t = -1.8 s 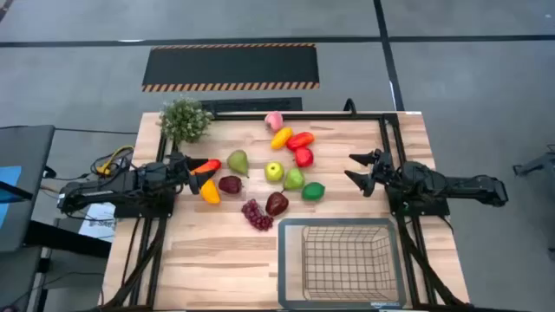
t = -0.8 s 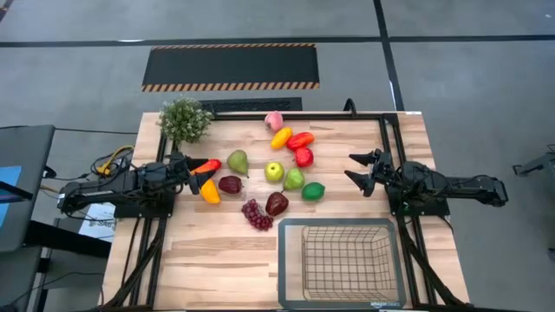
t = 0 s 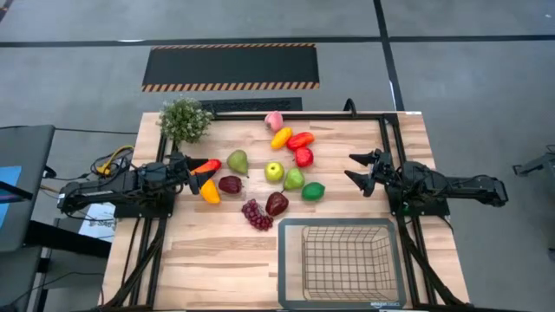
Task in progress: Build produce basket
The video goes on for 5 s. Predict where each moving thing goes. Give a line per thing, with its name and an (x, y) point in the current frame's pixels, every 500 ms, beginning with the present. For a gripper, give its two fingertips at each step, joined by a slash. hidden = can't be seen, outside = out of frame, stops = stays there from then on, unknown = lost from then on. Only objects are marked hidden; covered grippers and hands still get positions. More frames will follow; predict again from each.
robot's left gripper: (209, 161)/(216, 171) (207, 158)/(214, 163) (207, 159)/(214, 163) (204, 156)/(211, 157) (205, 156)/(210, 156) (208, 156)/(210, 153) (198, 137)/(189, 136) (190, 132)/(176, 132) (204, 128)/(200, 131) (215, 134)/(223, 138) (215, 135)/(223, 139)
robot's right gripper: (344, 171)/(349, 156) (344, 171)/(349, 156) (344, 171)/(349, 156) (344, 171)/(349, 156) (345, 169)/(348, 157) (347, 163)/(349, 158) (352, 152)/(352, 151) (356, 146)/(354, 147) (359, 126)/(367, 120) (317, 143)/(334, 137) (295, 158)/(312, 152)

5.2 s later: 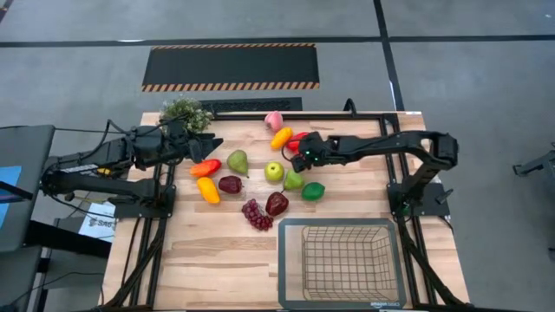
red pomegranate: (304, 157) (300, 156) (297, 155) (297, 155) (299, 160) (333, 204) (361, 247) (368, 261) (365, 269) (364, 274) (365, 275)
robot's right gripper: (295, 160)/(312, 154) (291, 164)/(308, 157) (292, 164)/(306, 158) (292, 165)/(305, 159) (294, 163)/(305, 157) (339, 213)/(343, 205) (370, 270)/(375, 258) (367, 275)/(372, 258) (370, 281)/(373, 263) (373, 284)/(373, 265) (373, 291)/(375, 267)

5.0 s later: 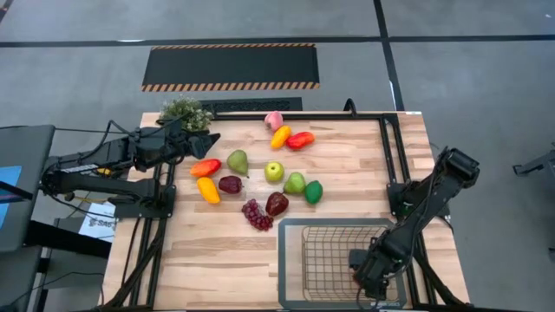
dark red apple: (277, 204) (277, 204) (277, 204) (277, 204) (277, 204) (277, 204) (276, 203) (275, 201) (280, 186) (315, 192) (347, 209)
robot's right gripper: (373, 291)/(375, 267) (370, 274)/(372, 251) (331, 214)/(333, 192) (293, 195)/(286, 173) (274, 207)/(262, 188) (279, 214)/(265, 198) (282, 214)/(269, 198) (278, 210)/(270, 197) (275, 196)/(269, 181) (317, 194)/(316, 176) (354, 238)/(359, 219)

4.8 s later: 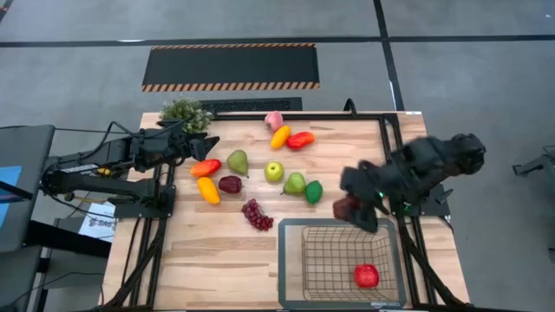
dark red apple: (347, 209) hidden hidden hidden hidden hidden hidden (364, 257) stops
robot's left gripper: (208, 134)/(219, 137) (206, 131)/(218, 135) (202, 127)/(215, 130) (202, 127)/(215, 130) (201, 126)/(215, 129) (199, 125)/(213, 128) (204, 128)/(218, 130) (200, 132)/(212, 136) (191, 132)/(202, 136) stops
robot's right gripper: (346, 219)/(349, 200) (368, 259)/(373, 239) (363, 264)/(365, 245) (357, 265)/(360, 247) (359, 258)/(363, 241) (364, 260)/(370, 238) (358, 270)/(363, 246) (344, 222)/(354, 201) (311, 185)/(317, 163) (294, 193)/(289, 172) (296, 198)/(290, 179)

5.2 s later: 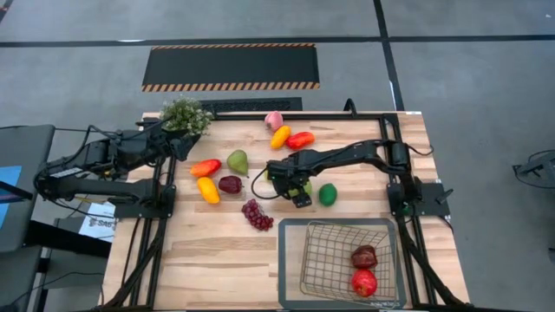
light green pear: (301, 187) (308, 188) (313, 188) (311, 182) hidden (332, 223) hidden hidden hidden hidden hidden
dark green lime: (328, 195) (339, 196) (331, 201) (326, 204) stops
robot's right gripper: (296, 198)/(291, 179) (304, 199)/(300, 183) (303, 194)/(302, 187) (299, 183)/(300, 174) (308, 187)/(311, 178) (324, 240)/(327, 231) (333, 259)/(335, 248) (328, 258)/(328, 247) (330, 253)/(330, 242) (326, 252)/(326, 241) (325, 253)/(325, 242)

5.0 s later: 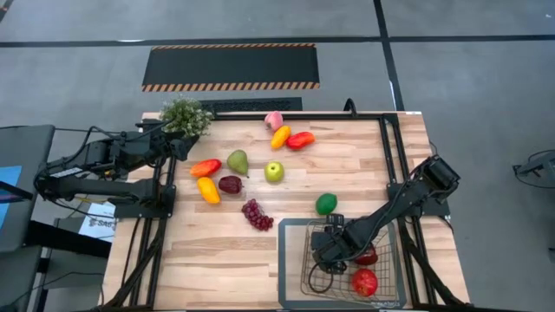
light green pear: hidden hidden hidden hidden (326, 271) (331, 273) (335, 275) stops
robot's right gripper: (325, 253)/(325, 242) (327, 255)/(328, 243) (327, 257)/(327, 244) (329, 259)/(329, 245) (325, 264)/(325, 249) (323, 275)/(322, 261) (324, 265)/(322, 251) (268, 194)/(274, 180) (244, 163)/(256, 150) (231, 163)/(243, 150) (232, 160)/(245, 148)

